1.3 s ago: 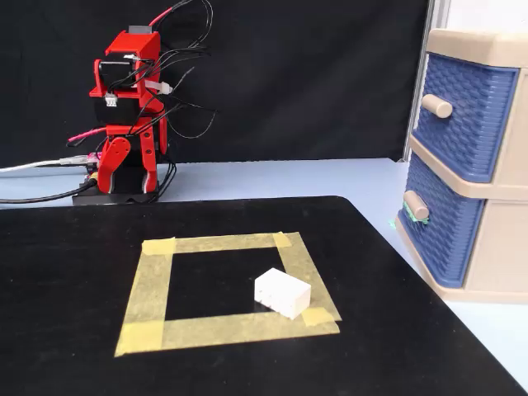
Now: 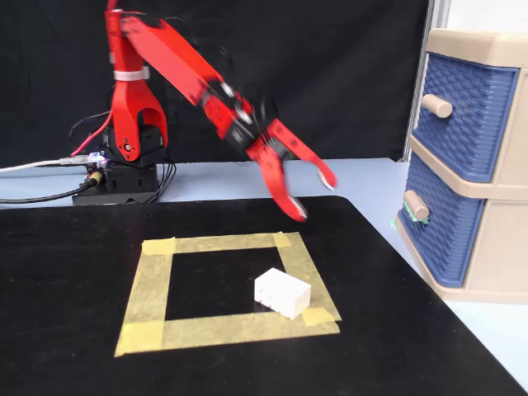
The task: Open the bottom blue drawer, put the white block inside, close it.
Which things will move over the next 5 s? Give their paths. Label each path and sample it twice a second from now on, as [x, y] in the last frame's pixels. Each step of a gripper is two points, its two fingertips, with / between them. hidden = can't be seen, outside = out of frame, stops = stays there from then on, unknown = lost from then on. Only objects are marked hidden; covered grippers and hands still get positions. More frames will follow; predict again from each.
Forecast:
white block: [282, 293] [282, 293] [282, 293] [282, 293] [282, 293] [282, 293] [282, 293] [282, 293] [283, 290] [308, 154] [353, 133]
blue drawer with green-marked handle: [490, 217] [490, 217] [490, 217] [456, 215] [401, 212] stops
red robot gripper: [304, 219]/[333, 187] [356, 227]/[377, 190] [402, 233]/[415, 193] [376, 228]/[385, 195] [304, 223]/[319, 194] [280, 223]/[310, 196] [276, 210]/[314, 198] [274, 282]/[314, 268] [270, 308]/[310, 289] [280, 176]/[340, 151] [332, 152]/[378, 131]

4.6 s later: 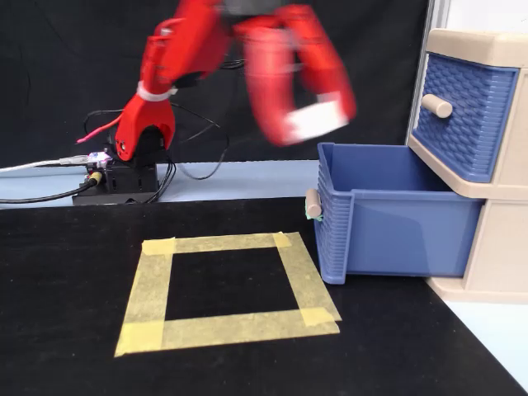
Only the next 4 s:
white block: [314, 120] [362, 137] hidden hidden hidden hidden hidden hidden hidden
blue drawer with green-marked handle: [398, 213] [398, 213] [398, 213] [398, 213] [449, 215] [490, 217] stops
red robot gripper: [283, 142]/[347, 116] [345, 155]/[386, 135] [324, 127]/[370, 106] [254, 181]/[302, 180] [289, 177]/[336, 173] [303, 175]/[348, 169] [229, 183]/[273, 179] [156, 190]/[198, 190] [111, 194]/[153, 196]

